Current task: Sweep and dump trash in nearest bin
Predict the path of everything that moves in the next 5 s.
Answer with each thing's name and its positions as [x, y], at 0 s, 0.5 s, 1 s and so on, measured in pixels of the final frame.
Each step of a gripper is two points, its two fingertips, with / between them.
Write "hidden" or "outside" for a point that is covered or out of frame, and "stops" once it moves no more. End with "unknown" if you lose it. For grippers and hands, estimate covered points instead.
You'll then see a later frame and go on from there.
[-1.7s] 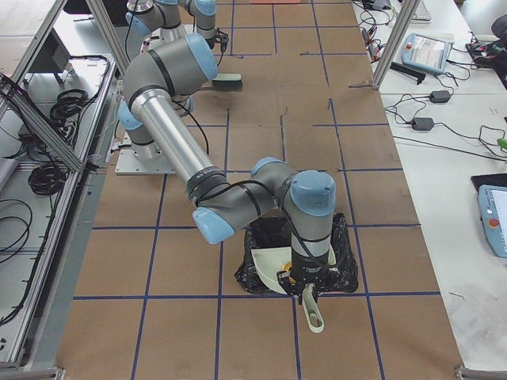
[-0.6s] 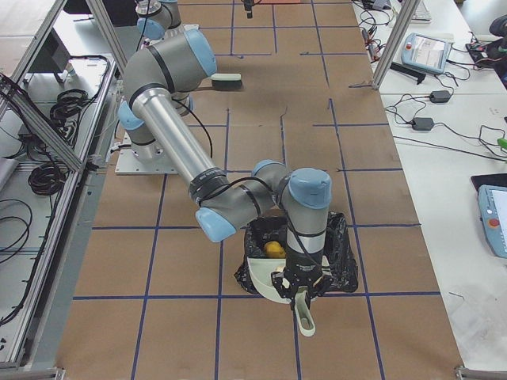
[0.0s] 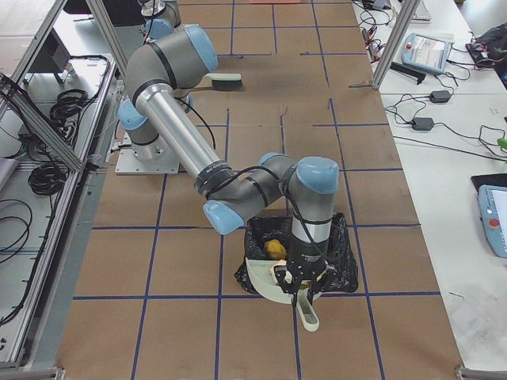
pale green dustpan: [289, 284] [287, 280] [285, 276] [284, 272] [283, 268] [283, 263] [276, 256] [273, 238] [273, 214] [285, 184] [297, 154]
large bread slice: [312, 277] [310, 271] [308, 265] [308, 259] [312, 254] [315, 249] stops
small bread piece: [281, 272] [280, 266] [279, 261] hidden hidden hidden hidden hidden [303, 255] stops
robot's right gripper: [294, 307]/[307, 307] [296, 301]/[309, 302] [295, 294]/[309, 294] [291, 288]/[305, 289] [286, 281]/[301, 282] [281, 275]/[296, 276] [278, 268]/[293, 269] [262, 245]/[277, 245] [269, 218]/[282, 217] [264, 185]/[276, 185] [269, 163]/[279, 165]

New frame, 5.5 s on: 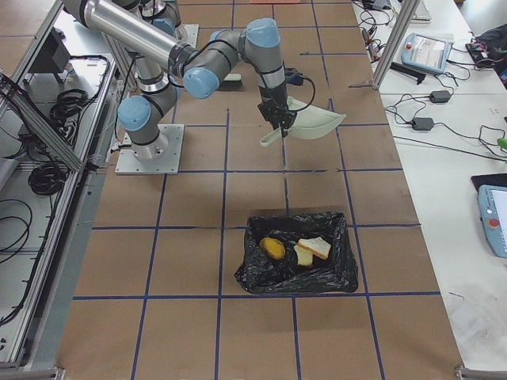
pale green dustpan: [309, 123] [309, 105] [309, 86] [307, 73] [304, 71] [302, 75] [301, 79] stops
robot's right gripper: [278, 133]/[285, 136] [279, 111]/[283, 116] [279, 88]/[282, 93] [280, 72]/[282, 77] [278, 66]/[278, 70] [276, 70]/[276, 75] [279, 72]/[279, 76] [280, 74]/[280, 78] [282, 73]/[282, 77] [284, 72]/[284, 78] [286, 66]/[286, 78]

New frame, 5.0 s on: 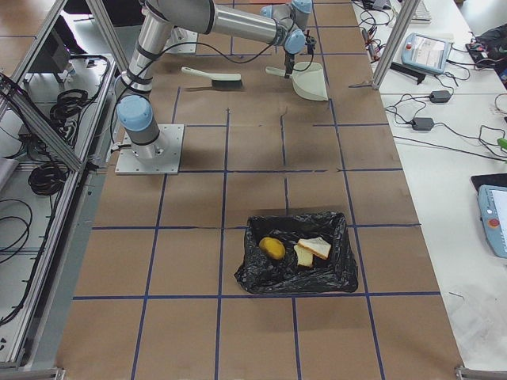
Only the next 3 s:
robot's right gripper: [286, 66]/[286, 78] [284, 56]/[284, 69] [279, 51]/[282, 64] [265, 58]/[270, 73] [263, 57]/[265, 72] stops

